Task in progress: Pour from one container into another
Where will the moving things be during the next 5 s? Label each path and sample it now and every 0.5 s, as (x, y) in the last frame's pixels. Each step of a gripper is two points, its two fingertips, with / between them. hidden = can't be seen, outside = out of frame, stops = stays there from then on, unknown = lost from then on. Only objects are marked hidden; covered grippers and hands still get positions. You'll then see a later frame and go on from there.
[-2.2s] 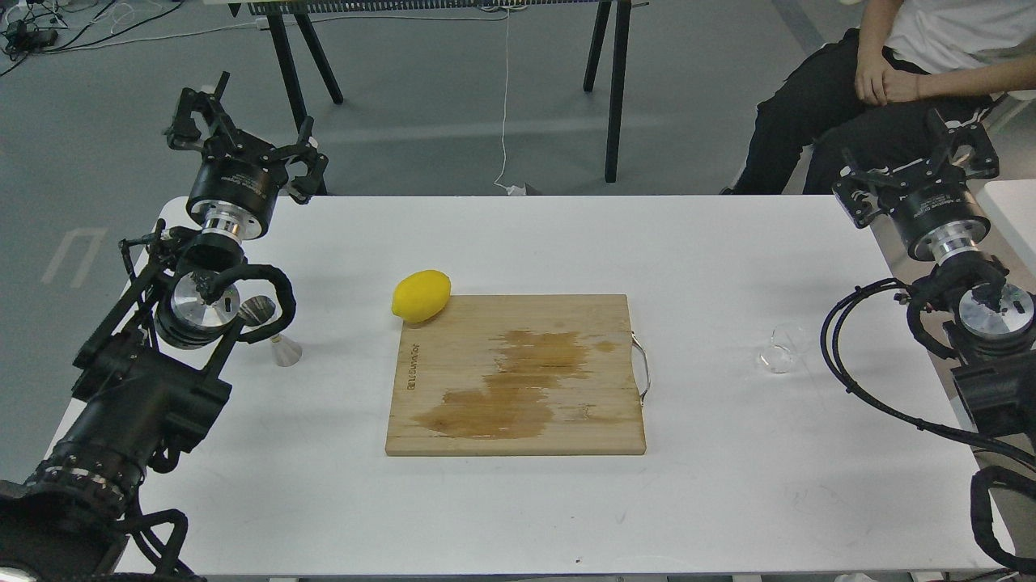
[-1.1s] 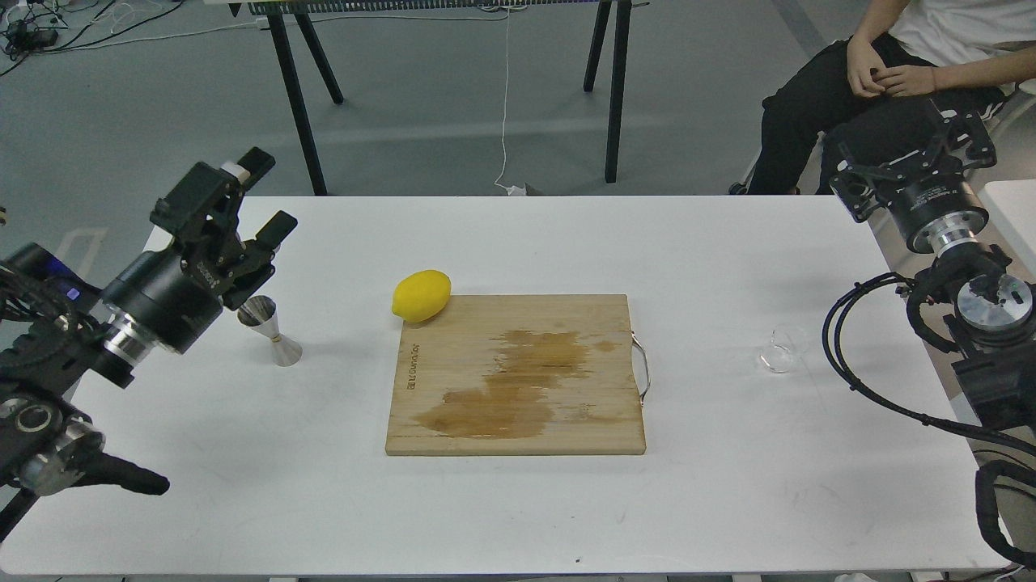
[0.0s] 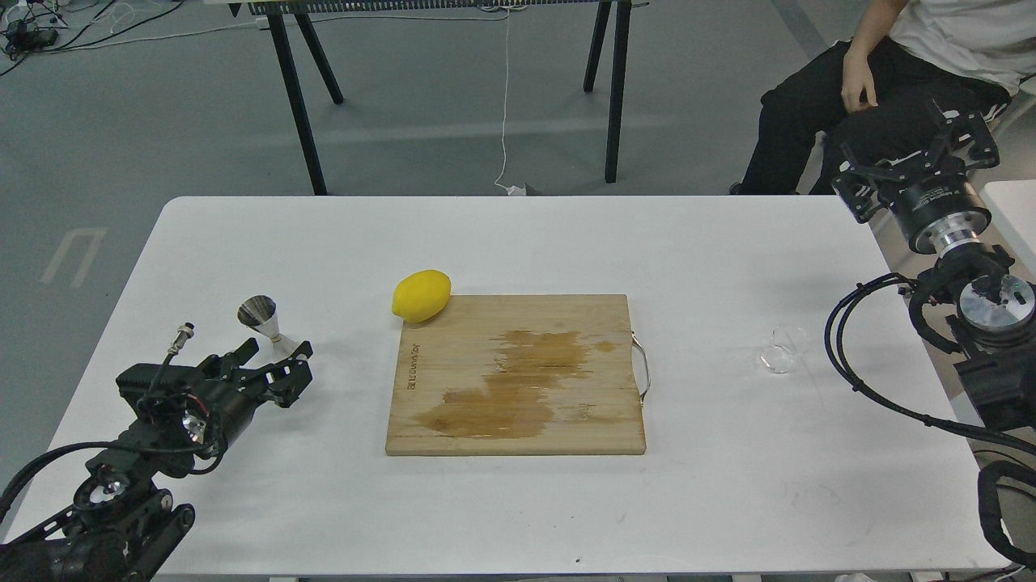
steel jigger: (269, 330) (269, 330) (278, 266) (434, 240) (507, 314) (517, 324) stops
robot's left gripper: (299, 349)/(249, 345) (284, 327)/(274, 327) (287, 275)/(277, 274) (446, 239)/(442, 237) (515, 321)/(508, 316) (531, 328)/(504, 313) (550, 331)/(509, 308) (528, 303)/(482, 278) (527, 170)/(468, 156) outside/(328, 62) (189, 71)/(269, 119)
robot's right gripper: (923, 112)/(845, 150) (923, 114)/(845, 151) (925, 113)/(847, 150) (975, 127)/(893, 165) (985, 132)/(902, 169) (983, 137)/(901, 174) (983, 141)/(901, 177) (982, 142)/(900, 179) (982, 142)/(901, 179) (1013, 140)/(924, 177) (961, 284)/(882, 308)

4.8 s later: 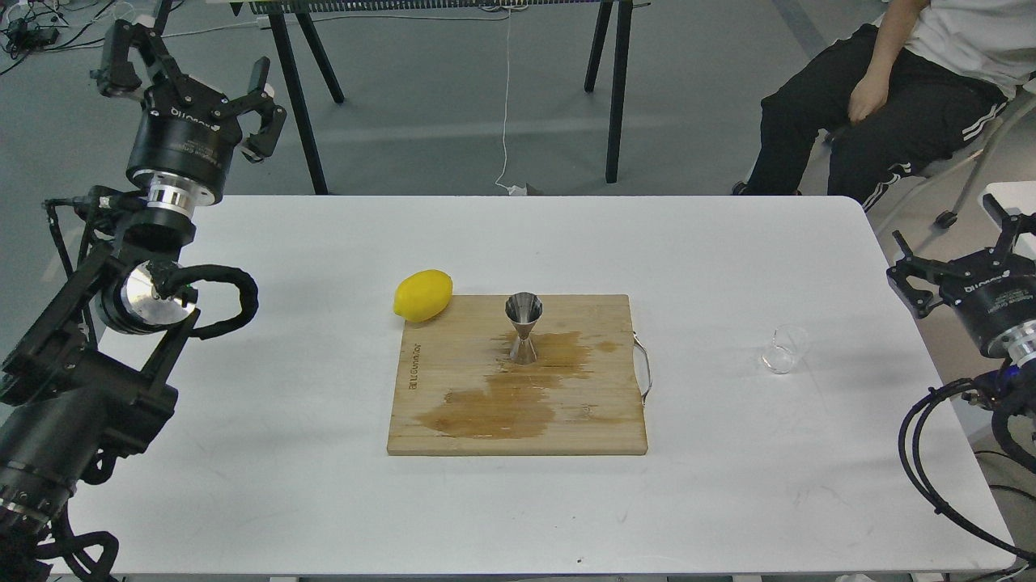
small clear glass cup: (780, 351) (780, 351) (780, 351) (780, 351) (783, 349) (787, 344) (736, 305) (631, 241) (573, 244) (546, 258) (538, 270)
robot's left gripper: (185, 28)/(269, 82) (184, 84)/(263, 131) (175, 100)/(253, 146) (168, 104)/(245, 150) (165, 105)/(243, 150) (145, 98)/(225, 144) (128, 94)/(210, 141) (105, 89)/(189, 137) (98, 90)/(182, 139) stops
robot's right gripper: (984, 211)/(900, 241) (911, 362)/(839, 381) (841, 361)/(778, 379) (813, 348)/(756, 360) (807, 352)/(759, 360) (794, 349)/(765, 354) (756, 296)/(729, 306) (634, 224)/(611, 246) (562, 233)/(550, 261) (553, 242)/(549, 270) (541, 249)/(544, 274)

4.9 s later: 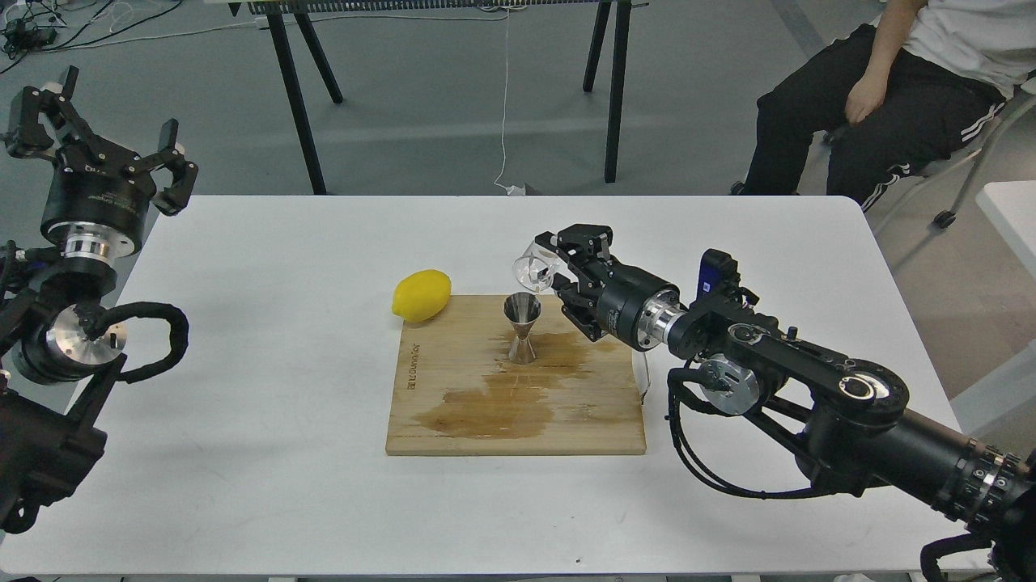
small clear glass cup: (539, 267) (536, 276) (533, 272) (523, 272) (512, 272) (538, 253) (682, 231) (780, 264) (807, 311) (803, 332) (799, 340)
robot's left gripper: (91, 89)/(176, 137) (89, 87)/(175, 135) (89, 88)/(175, 136) (88, 88)/(174, 136) (88, 88)/(174, 136) (86, 88)/(173, 135) (87, 85)/(174, 132) (136, 98)/(218, 142) (145, 106)/(225, 150) (140, 104)/(220, 149) (135, 103)/(216, 148)
robot's right gripper: (542, 249)/(543, 276) (538, 259)/(545, 281) (534, 254)/(544, 275) (520, 259)/(532, 277) (506, 264)/(522, 274) (519, 252)/(535, 261) (706, 182)/(701, 208) (803, 266)/(783, 290) (822, 318)/(794, 333) (813, 332)/(781, 344) (819, 335)/(780, 348)

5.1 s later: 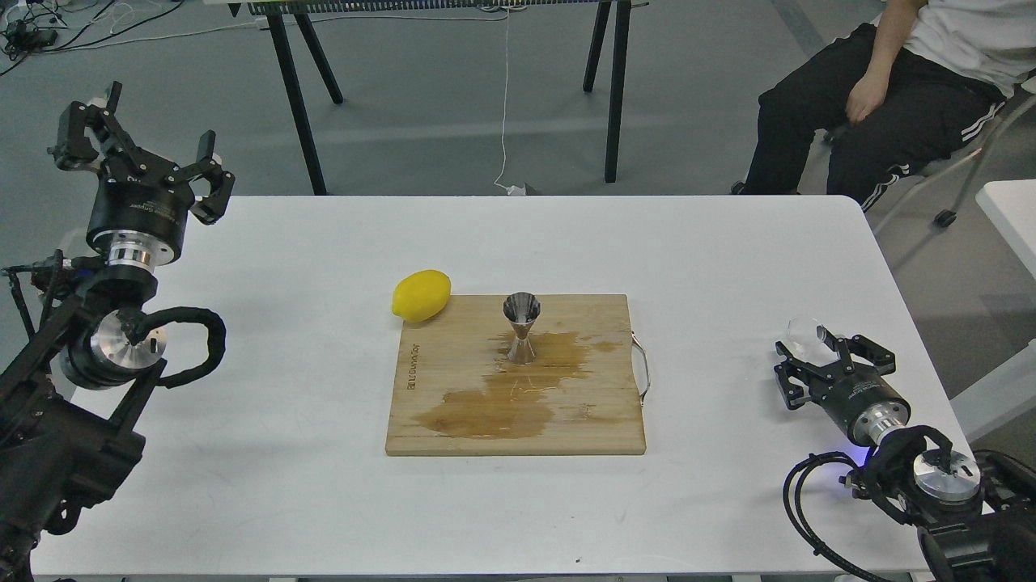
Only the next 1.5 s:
robot's right gripper: (822, 335)/(777, 351) (830, 310)/(769, 333) (857, 173)/(791, 209) (910, 31)/(828, 82)

